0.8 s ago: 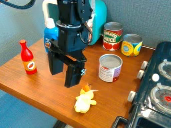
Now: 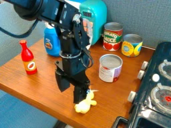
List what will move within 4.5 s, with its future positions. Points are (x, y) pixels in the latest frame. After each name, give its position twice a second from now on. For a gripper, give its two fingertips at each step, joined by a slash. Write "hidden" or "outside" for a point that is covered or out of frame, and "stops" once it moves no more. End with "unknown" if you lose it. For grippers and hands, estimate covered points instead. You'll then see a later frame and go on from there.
yellow plush toy: (85, 100) (85, 100) (84, 100) (81, 100) (64, 78) (47, 75) (40, 81) (39, 83) stops
black robot gripper: (64, 90)/(79, 103) (70, 96)/(83, 105) (76, 101)/(87, 107) (73, 101)/(80, 105) (54, 80)/(60, 83) (39, 75)/(45, 79) (32, 81)/(38, 84) (31, 83)/(39, 86) (37, 61)/(53, 68) (63, 54)/(79, 61)

